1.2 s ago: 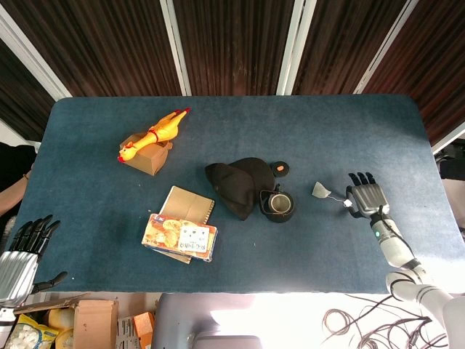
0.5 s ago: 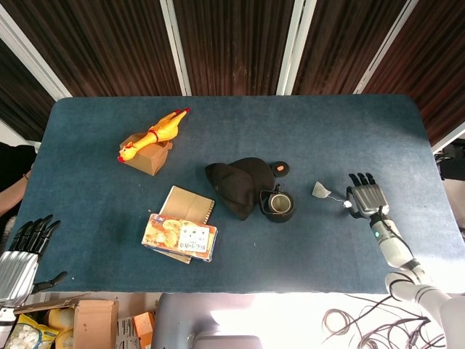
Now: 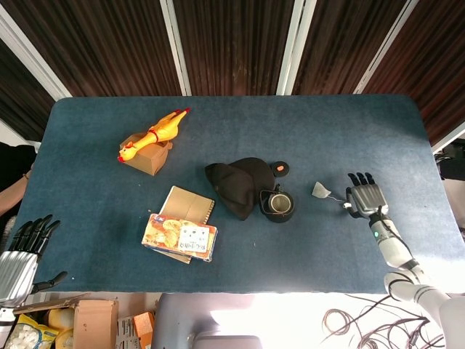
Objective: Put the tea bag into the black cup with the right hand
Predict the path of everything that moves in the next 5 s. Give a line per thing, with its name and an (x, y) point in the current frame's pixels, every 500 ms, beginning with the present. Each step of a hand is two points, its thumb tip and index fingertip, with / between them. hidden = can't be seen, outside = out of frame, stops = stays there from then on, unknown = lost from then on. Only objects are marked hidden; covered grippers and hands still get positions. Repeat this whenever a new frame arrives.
white tea bag with string and tag: (322, 191) (322, 191) (323, 199) (313, 195) (297, 194) (288, 197) (277, 186) (278, 187) (280, 198) (282, 206) (283, 207)
right robot hand: (347, 207)/(348, 201) (347, 201)/(347, 196) (340, 185)/(340, 179) (329, 174)/(330, 168) (308, 173)/(309, 167) (293, 176)/(293, 169) (286, 181)/(285, 173) (286, 190)/(284, 181) (287, 200)/(283, 191) (293, 207)/(289, 197) (303, 218)/(298, 206)

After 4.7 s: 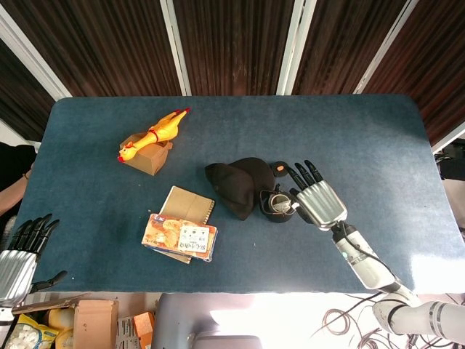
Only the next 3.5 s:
right robot hand: (296, 208)/(293, 198) (307, 225)/(301, 212) (310, 227)/(297, 202) (299, 220)/(288, 202) (296, 219)/(285, 202) (291, 219)/(281, 201) (294, 217)/(284, 198) (310, 219)/(296, 193)

